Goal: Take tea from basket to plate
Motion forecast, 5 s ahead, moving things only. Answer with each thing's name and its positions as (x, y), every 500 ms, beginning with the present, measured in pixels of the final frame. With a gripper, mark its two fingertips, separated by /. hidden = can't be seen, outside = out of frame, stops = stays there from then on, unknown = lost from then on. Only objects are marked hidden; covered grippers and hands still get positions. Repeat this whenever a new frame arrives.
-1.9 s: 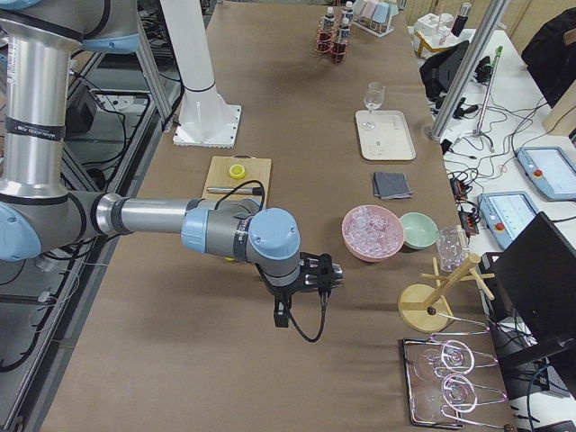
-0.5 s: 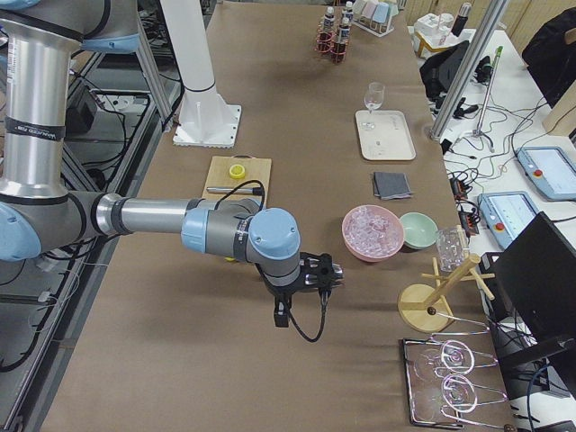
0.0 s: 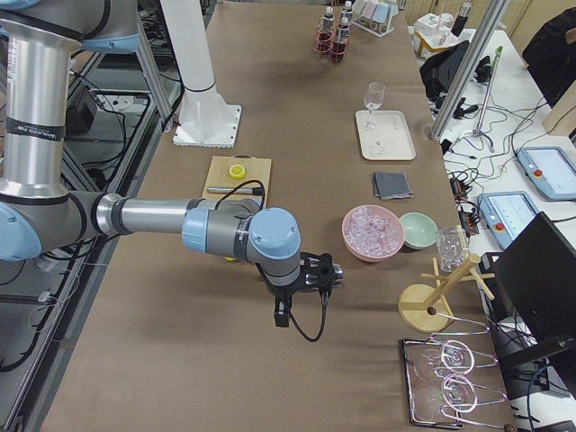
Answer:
copper wire basket: (332, 38) (334, 33) (335, 29) (339, 35) (342, 40) (341, 49) (335, 62) (330, 76) (323, 89) (317, 101) (317, 109)
tea bottle with white cap: (340, 41) (343, 36) (345, 33) (349, 38) (354, 44) (354, 52) (350, 67) (345, 81) (337, 94) (330, 107) (330, 114)
tea bottle with white cap: (325, 31) (327, 26) (329, 22) (332, 28) (335, 34) (334, 42) (329, 55) (323, 67) (315, 80) (308, 93) (307, 102)
tea bottle with white cap: (344, 24) (345, 20) (346, 17) (349, 22) (351, 27) (351, 36) (346, 49) (340, 63) (334, 75) (328, 86) (328, 91)
robot's left gripper: outside outside outside outside outside (353, 4)/(349, 5) (355, 16)/(350, 17) (348, 29)/(343, 29) (342, 40)/(337, 40) (333, 52)/(327, 53) (323, 62)/(318, 63)
robot's right gripper: (289, 283)/(286, 318) (289, 283)/(286, 318) (289, 282)/(286, 318) (289, 282)/(286, 318) (289, 282)/(286, 318) (289, 282)/(286, 317) (289, 281)/(286, 317) (289, 281)/(286, 317) (288, 280)/(285, 315) (287, 267)/(286, 302) (292, 215)/(297, 248)

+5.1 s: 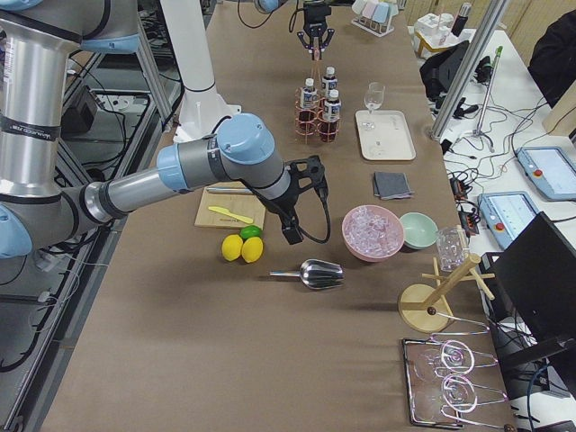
copper wire basket: (317, 112) (312, 114) (307, 116) (302, 118) (303, 119) (304, 120) stops
tea bottle with white cap: (329, 116) (324, 118) (318, 120) (313, 122) (314, 124) stops
tea bottle with white cap: (307, 104) (302, 106) (298, 107) (293, 109) (294, 110) stops
tea bottle with white cap: (328, 93) (324, 95) (320, 97) (316, 99) stops
robot's left gripper: (321, 64)/(315, 65) (318, 66)/(312, 67) (316, 68)/(310, 68) (313, 70)/(307, 71) (311, 72)/(306, 72) (311, 73)/(305, 73) (311, 76)/(306, 77) stops
robot's right gripper: (293, 206)/(300, 237) (301, 191)/(319, 215) (327, 175)/(353, 191) (349, 156)/(375, 168) (350, 137)/(373, 146) (347, 122)/(368, 135) (343, 117)/(362, 132) (339, 111)/(356, 126) (336, 102)/(353, 116) (330, 99)/(347, 112) (324, 97)/(340, 111)

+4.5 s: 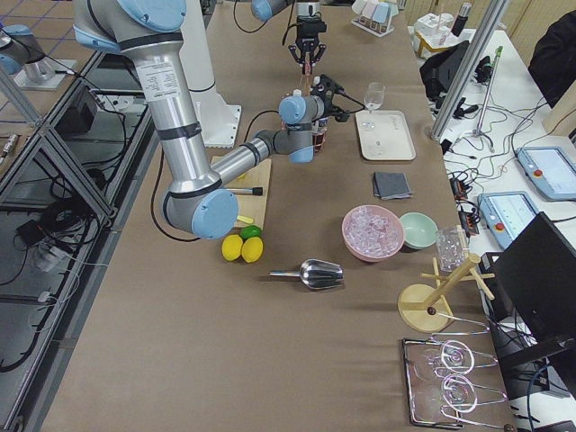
robot's right gripper: (330, 99)/(348, 113) (324, 98)/(341, 111) (319, 97)/(336, 111) (316, 100)/(332, 113) (316, 102)/(330, 113) (317, 102)/(331, 113) (316, 104)/(328, 114) (318, 104)/(325, 110) (317, 104)/(325, 110) (318, 105)/(324, 110) (315, 97)/(321, 103)

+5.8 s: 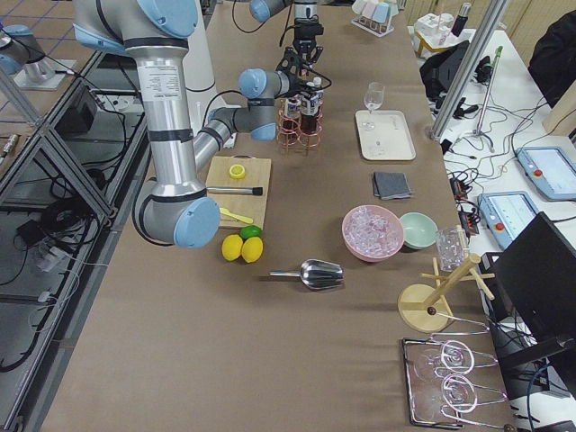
copper wire basket: (301, 123) (301, 123) (307, 119) (313, 108) (319, 97) (326, 85) (330, 71) (335, 57) (336, 44) (332, 30) (326, 22)
tea bottle with white cap: (310, 109) (317, 109) (335, 115) (352, 115) (369, 113) (384, 112) (387, 114) (391, 117) (391, 120) (389, 125) (388, 127)
tea bottle with white cap: (292, 112) (292, 112) (299, 107) (308, 98) (317, 88) (324, 77) (326, 65) (328, 52) (328, 39) (324, 25) (319, 17)
tea bottle with white cap: (314, 102) (314, 102) (319, 98) (325, 88) (331, 78) (336, 67) (338, 54) (339, 42) (340, 29) (338, 16) (334, 10)
robot's left gripper: (308, 80)/(302, 80) (308, 80)/(302, 80) (317, 72)/(311, 73) (326, 61)/(321, 62) (334, 50)/(329, 51) (344, 37)/(339, 38) (347, 22)/(342, 23) (343, 11)/(338, 12) outside outside outside
robot's right gripper: (308, 85)/(315, 90) (317, 81)/(324, 86) (336, 85)/(343, 89) (362, 89)/(370, 93) (377, 87)/(383, 91) (389, 86)/(395, 90) (400, 88)/(406, 93) (398, 91)/(404, 96) (397, 97)/(403, 102) (395, 101)/(400, 106) (393, 103)/(399, 108)

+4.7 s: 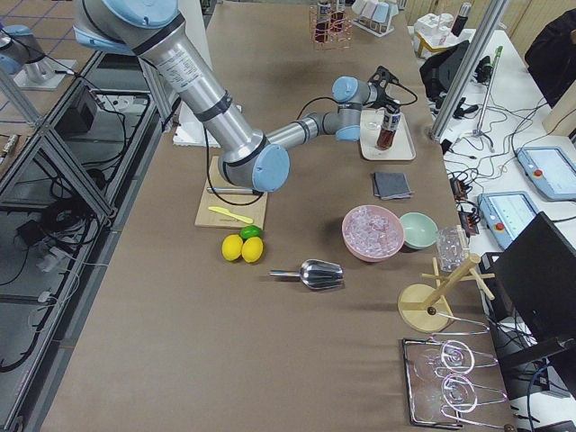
copper wire basket: (330, 23) (322, 21) (330, 23) (341, 25) (349, 26) (346, 27) (345, 28) (347, 30) stops
tea bottle with white cap: (322, 18) (316, 16) (324, 17) (334, 20) (342, 22) (340, 22) (339, 23) (340, 26) stops
tea bottle with white cap: (337, 10) (332, 11) (340, 13) (351, 15) (359, 17) (357, 18) stops
robot's right gripper: (394, 103)/(399, 107) (393, 103)/(399, 108) (388, 99)/(401, 110) (388, 89)/(403, 103) (382, 97)/(397, 112) (377, 132)/(391, 148) (359, 171)/(370, 192) (342, 221)/(351, 247) (325, 257)/(337, 285) (308, 274)/(319, 305) (295, 285)/(300, 319)

